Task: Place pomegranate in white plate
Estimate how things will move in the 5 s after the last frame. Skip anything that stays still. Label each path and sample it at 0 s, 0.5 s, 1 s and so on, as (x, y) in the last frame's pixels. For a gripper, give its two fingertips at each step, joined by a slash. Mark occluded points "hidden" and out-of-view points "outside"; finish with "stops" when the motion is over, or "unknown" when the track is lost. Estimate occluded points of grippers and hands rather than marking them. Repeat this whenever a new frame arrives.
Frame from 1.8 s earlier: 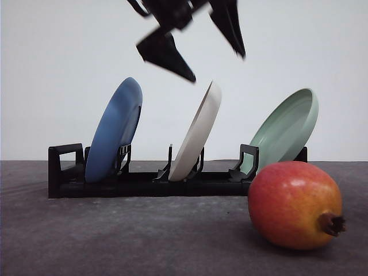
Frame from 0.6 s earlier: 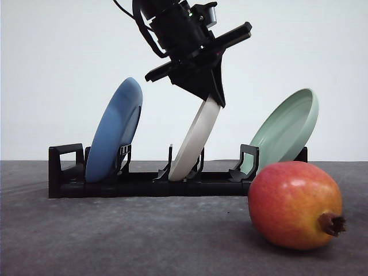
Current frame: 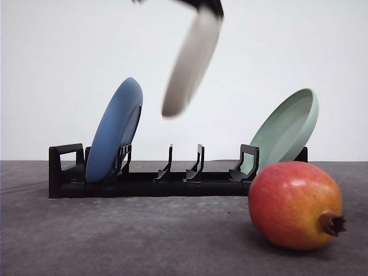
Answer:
white plate: (191, 62) (148, 14) (97, 126) (102, 177) (108, 228) stops
red pomegranate: (296, 205) (296, 205) (296, 205) (296, 205) (296, 205) (296, 205) (295, 204) (295, 202) (216, 149) (134, 180) (121, 196)
robot's left gripper: (225, 21)/(225, 21) outside (139, 106)/(139, 106) (161, 222)/(161, 222) (148, 231)/outside (133, 98)/(183, 101) outside outside outside outside outside
robot's right gripper: outside outside outside outside outside outside (267, 123)/(313, 152) (255, 219)/(304, 231) (193, 157)/(227, 168) (73, 216)/(117, 220) (73, 224)/(128, 221)

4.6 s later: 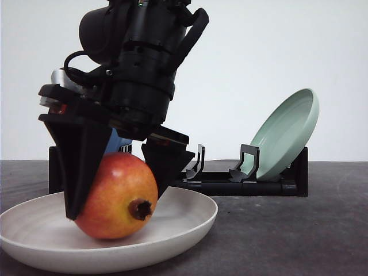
red pomegranate: (116, 195) (124, 196) stops
robot's right gripper: (73, 223)/(117, 224) (67, 224)/(131, 221) (92, 122)/(148, 137) outside outside outside stops

